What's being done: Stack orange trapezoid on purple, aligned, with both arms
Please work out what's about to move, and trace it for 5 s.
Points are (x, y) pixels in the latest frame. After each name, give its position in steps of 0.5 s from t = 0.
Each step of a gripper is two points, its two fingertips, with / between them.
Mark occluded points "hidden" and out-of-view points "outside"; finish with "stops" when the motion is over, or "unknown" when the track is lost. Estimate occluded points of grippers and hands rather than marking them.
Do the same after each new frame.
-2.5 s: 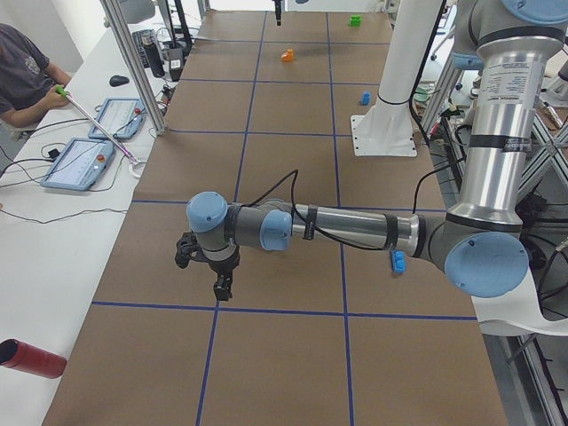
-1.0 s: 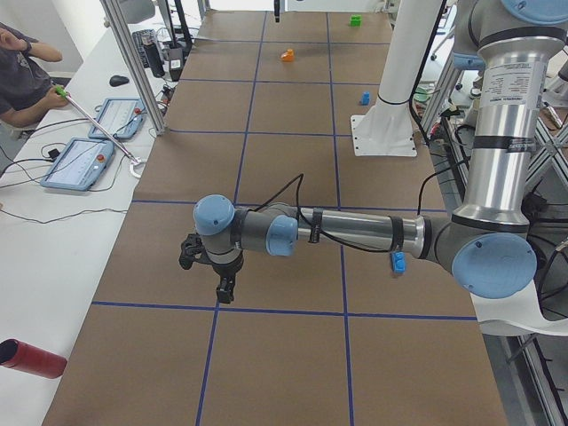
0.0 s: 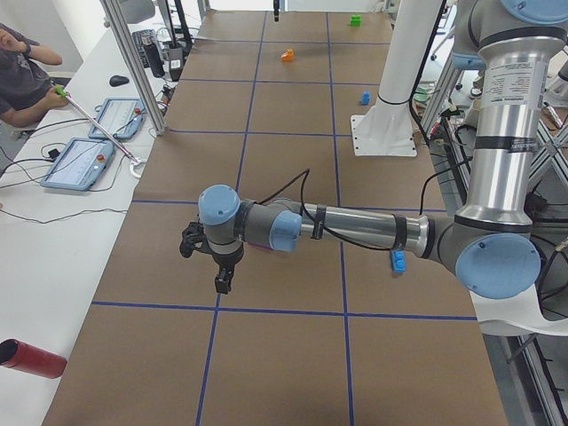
purple trapezoid block: (263, 241) (263, 241) (263, 241) (263, 241) (263, 241) (263, 241) (262, 232) (260, 198) (263, 173) (270, 152) (277, 131)
robot's left gripper: (228, 289)/(237, 260) (233, 284)/(243, 255) (244, 269)/(255, 244) (255, 249)/(265, 228) (261, 247)/(270, 226) (264, 250)/(272, 231) (267, 247)/(271, 237) (263, 214)/(265, 207) (275, 156)/(276, 150) (282, 132)/(283, 126) (284, 131)/(284, 126)

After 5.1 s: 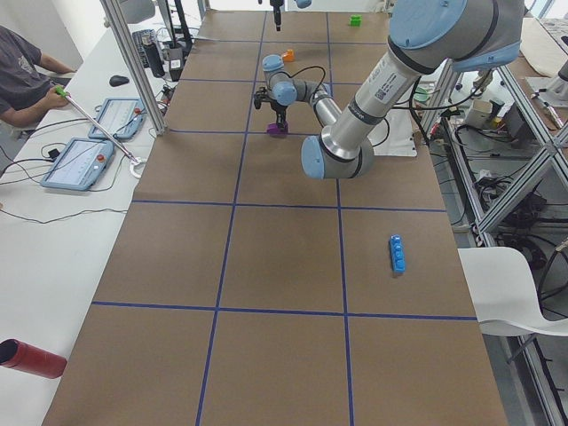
orange trapezoid block: (288, 55) (288, 55) (288, 55) (288, 55) (288, 55) (288, 55) (287, 55) (285, 55) (285, 68) (285, 88) (285, 108)
robot's left gripper: (284, 131)/(284, 126) (284, 132)/(285, 127) (282, 132)/(283, 120) (271, 124)/(272, 110) (269, 122)/(270, 107) (269, 121)/(270, 106) (269, 121)/(270, 106) (269, 121)/(269, 106) (267, 134)/(269, 118) (263, 164)/(268, 148) (258, 181)/(265, 165)
robot's right gripper: (278, 31)/(277, 23) (279, 32)/(277, 24) (279, 33)/(278, 26) (280, 46)/(281, 38) (284, 56)/(284, 47) (285, 59)/(285, 50) (287, 60)/(287, 53) (287, 59)/(287, 56) (277, 70)/(278, 67) (279, 99)/(280, 96) (284, 116)/(284, 112)

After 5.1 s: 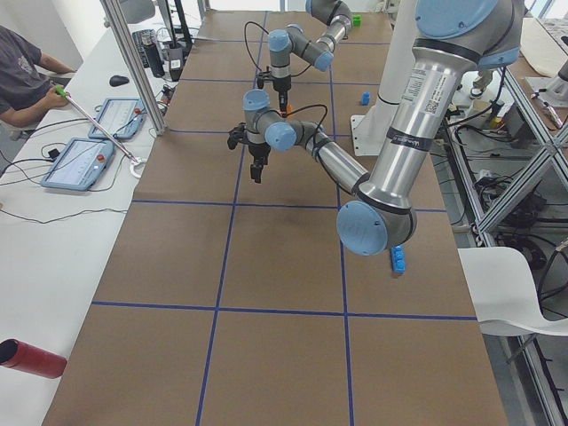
orange trapezoid block: (285, 110) hidden hidden hidden hidden hidden hidden hidden hidden hidden (286, 122)
robot's left gripper: (258, 182)/(265, 165) (258, 182)/(265, 165) (258, 182)/(265, 165) (258, 182)/(265, 165) (259, 181)/(265, 164) (259, 180)/(265, 163) (259, 179)/(266, 163) (259, 180)/(265, 163) (249, 199)/(258, 181) (227, 246)/(240, 223) (214, 297)/(229, 269)
robot's right gripper: (284, 117)/(284, 113) (284, 120)/(284, 116) (284, 122)/(284, 118) (284, 123)/(284, 118) (284, 126)/(284, 121) (285, 128)/(285, 123) (285, 129)/(285, 122) (282, 125)/(282, 113) (275, 91)/(276, 81) (270, 54)/(270, 45) (272, 25)/(271, 17)

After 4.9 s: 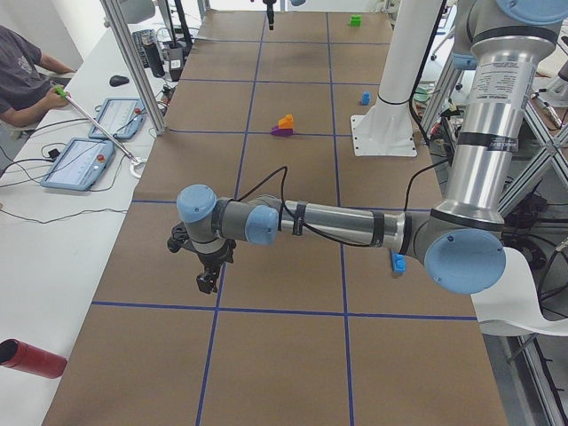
robot's left gripper: (214, 291)/(230, 265) (215, 303)/(228, 274) (215, 304)/(226, 274) (216, 305)/(226, 275) (216, 305)/(226, 275) (214, 304)/(225, 274) (215, 304)/(225, 274) (211, 300)/(222, 270) stops

